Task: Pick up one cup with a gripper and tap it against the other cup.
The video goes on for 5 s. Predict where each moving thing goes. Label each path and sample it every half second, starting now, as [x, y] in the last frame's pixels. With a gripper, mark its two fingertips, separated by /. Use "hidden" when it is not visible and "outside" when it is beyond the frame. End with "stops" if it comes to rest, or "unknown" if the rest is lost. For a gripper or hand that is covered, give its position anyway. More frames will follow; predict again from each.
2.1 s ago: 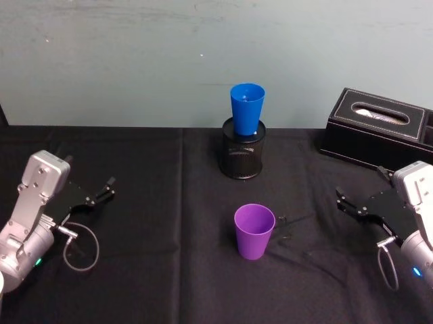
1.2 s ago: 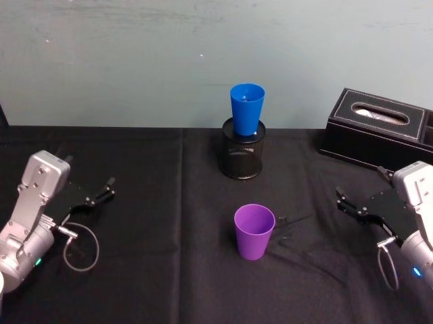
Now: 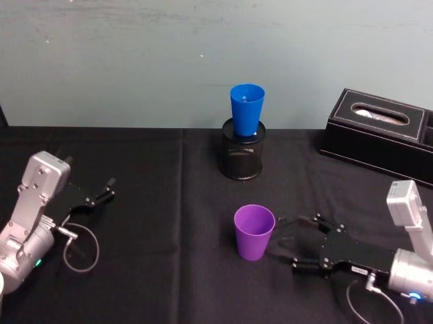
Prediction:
purple cup: [254, 232] [254, 232] [254, 232] [254, 232] [253, 232] [252, 233] [252, 233] [252, 233] [252, 233] [251, 216] [251, 198]
robot's right gripper: [282, 259]/[300, 224] [260, 253]/[278, 220] [244, 249]/[261, 216] [240, 248]/[258, 215] [241, 244]/[256, 217] [242, 242]/[255, 218] [242, 242]/[255, 218] [242, 242]/[255, 218] [242, 242]/[255, 218] [244, 238]/[256, 213] [241, 213]/[253, 188]

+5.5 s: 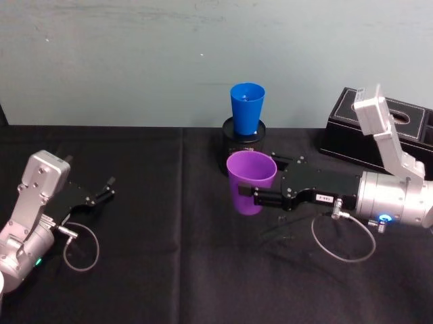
purple cup: [250, 181] [252, 174] [252, 173] [252, 173] [252, 173] [252, 174] [252, 174] [254, 162] [252, 140] [248, 128] [249, 121]
robot's right gripper: [240, 192]/[252, 167] [242, 182]/[254, 157] [242, 182]/[254, 158] [242, 183]/[254, 158] [242, 183]/[254, 158] [242, 183]/[254, 158] [242, 183]/[254, 158] [243, 170]/[256, 145] [241, 141]/[257, 124] [236, 128]/[255, 113] [236, 122]/[256, 108]

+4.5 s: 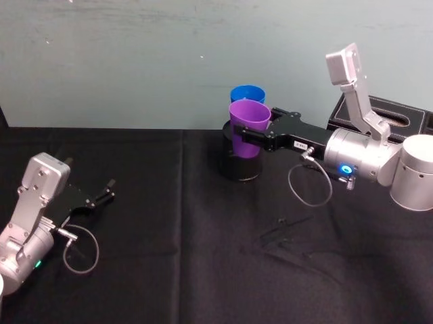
purple cup: [248, 128] [249, 121] [250, 119] [249, 112] [248, 111] [248, 111] [248, 111] [248, 111] [248, 114] [248, 119] [249, 132]
robot's right gripper: [236, 128]/[255, 113] [236, 122]/[256, 108] [237, 122]/[258, 109] [236, 113]/[257, 101] [235, 112]/[256, 100] [235, 112]/[256, 100] [235, 112]/[256, 100] [235, 112]/[256, 100] [235, 112]/[256, 100] [235, 115]/[255, 103] [238, 141]/[256, 125]

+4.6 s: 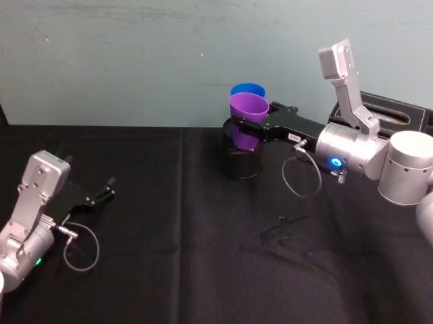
purple cup: [248, 120] [250, 135] [252, 150] [254, 165] [254, 165] [254, 165] [254, 165] [254, 165] [253, 165] [252, 173] [250, 204]
robot's right gripper: [235, 120]/[255, 108] [239, 145]/[257, 129] [239, 161]/[256, 142] [241, 169]/[258, 150] [241, 169]/[258, 149] [241, 168]/[259, 149] [241, 168]/[259, 149] [241, 168]/[259, 149] [241, 168]/[259, 149] [239, 174]/[256, 154] [239, 213]/[254, 189]

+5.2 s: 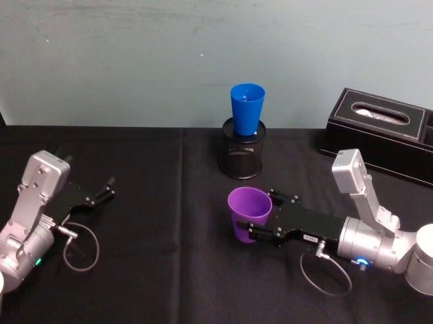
purple cup: [249, 213] [247, 223] stops
robot's right gripper: [239, 223]/[253, 198] [238, 233]/[251, 209] [237, 235]/[250, 212] [237, 235]/[250, 212] [237, 235]/[250, 212] [237, 235]/[250, 212] [236, 239]/[253, 209] [238, 229]/[256, 196] [260, 181]/[289, 157] [288, 177]/[322, 160] [286, 182]/[320, 164]

